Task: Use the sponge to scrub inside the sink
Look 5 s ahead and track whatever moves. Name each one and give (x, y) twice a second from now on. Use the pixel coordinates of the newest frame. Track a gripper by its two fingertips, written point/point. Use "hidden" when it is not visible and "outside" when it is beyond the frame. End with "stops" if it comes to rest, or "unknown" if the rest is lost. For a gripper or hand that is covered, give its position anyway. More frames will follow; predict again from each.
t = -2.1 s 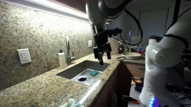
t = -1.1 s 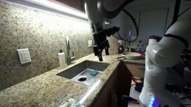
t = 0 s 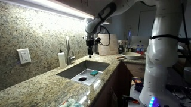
green and yellow sponge: (94, 73) (94, 73) (94, 73) (94, 73) (94, 73) (94, 73) (94, 73) (94, 73) (94, 74) (92, 76) (89, 78)
gripper: (92, 55)/(90, 58) (91, 55)/(90, 59) (92, 58)/(90, 60) (92, 61)/(89, 63) (93, 63)/(90, 65) (97, 69)/(96, 70) (94, 69)/(93, 69) (94, 72)/(94, 73) (96, 73)/(95, 73) (93, 76)/(93, 76) (90, 78)/(90, 78)

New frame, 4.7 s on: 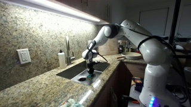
green and yellow sponge: (91, 76) (87, 80) (84, 82) (82, 84) (85, 83) (90, 79) (93, 76) (89, 78) (84, 81) (80, 82) (81, 82)
gripper: (92, 77)/(92, 77) (88, 80)/(88, 81) (85, 84)/(84, 85) (83, 87)/(83, 87) (86, 85)/(86, 85) (93, 78)/(93, 79) (95, 75)/(94, 76) (91, 77)/(91, 77) (85, 82)/(84, 82) (79, 85)/(78, 85) (83, 81)/(82, 82)

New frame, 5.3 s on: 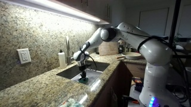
green and yellow sponge: (84, 81) (88, 78) (90, 77) (90, 77) (90, 78) (90, 78) (90, 78) (90, 78) (91, 76) stops
gripper: (85, 81)/(85, 81) (90, 78)/(90, 78) (94, 71)/(94, 72) (91, 71)/(91, 71) (91, 76)/(91, 77) (91, 77)/(91, 77) (90, 78)/(89, 78) (89, 79)/(89, 79) (91, 76)/(91, 76) (90, 71)/(89, 72) (92, 73)/(91, 73)

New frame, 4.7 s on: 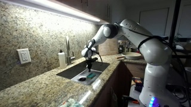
green and yellow sponge: (91, 76) (91, 76) (91, 76) (89, 76) (88, 74) (87, 73) (83, 74) (78, 76) (74, 79) (73, 81) (80, 84)
gripper: (90, 72)/(90, 72) (93, 74)/(92, 74) (93, 76)/(93, 76) (91, 76)/(91, 76) (91, 74)/(90, 74) (90, 72)/(90, 73) (85, 74)/(85, 74) (80, 76)/(80, 76) (74, 80)/(74, 81) (73, 85)/(72, 85) (80, 87)/(80, 87)

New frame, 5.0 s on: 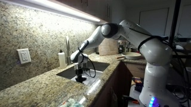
green and yellow sponge: (80, 84) (90, 82) (96, 80) hidden (96, 76) (87, 80) (82, 82) (84, 84) (88, 81) (92, 77) (92, 76)
gripper: (80, 87)/(80, 87) (93, 86)/(93, 86) (103, 80)/(102, 80) (106, 76)/(106, 76) (98, 77)/(97, 77) (88, 80)/(88, 80) (82, 85)/(82, 85) (82, 88)/(82, 88) (89, 82)/(89, 82) (95, 75)/(94, 75) (91, 72)/(90, 72)

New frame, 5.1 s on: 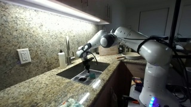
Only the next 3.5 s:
gripper: (89, 72)/(89, 73) (88, 72)/(88, 72) (89, 72)/(88, 72) (93, 70)/(93, 70) (100, 67)/(100, 67) (107, 63)/(107, 64) (105, 61)/(104, 63) (102, 58)/(99, 60)

